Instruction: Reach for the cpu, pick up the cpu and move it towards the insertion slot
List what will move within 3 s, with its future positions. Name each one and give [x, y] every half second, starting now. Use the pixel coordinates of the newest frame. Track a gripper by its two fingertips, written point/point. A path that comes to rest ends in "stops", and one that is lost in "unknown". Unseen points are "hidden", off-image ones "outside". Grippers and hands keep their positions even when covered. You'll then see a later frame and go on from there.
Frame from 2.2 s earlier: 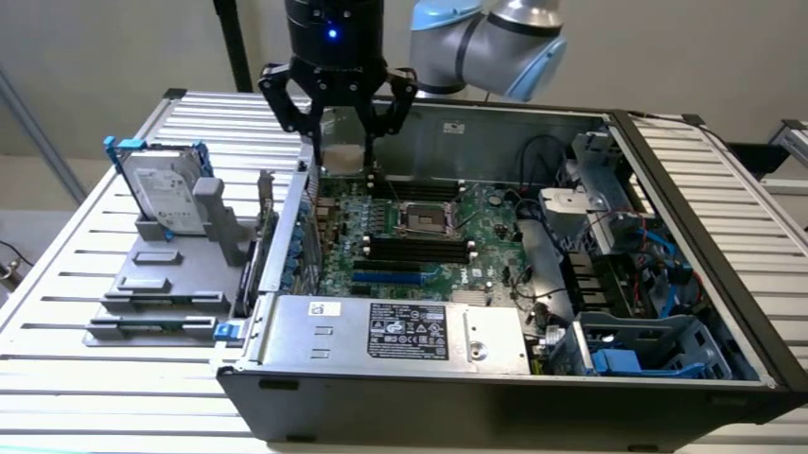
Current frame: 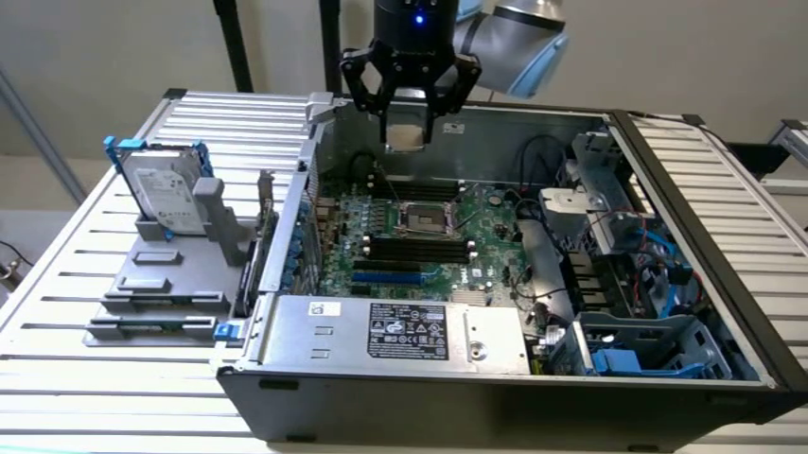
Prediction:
silver square CPU: [405, 137] [414, 135] [424, 135] stops
gripper: [428, 140]/[389, 139] [436, 136]/[399, 135] [445, 137]/[409, 136] stops

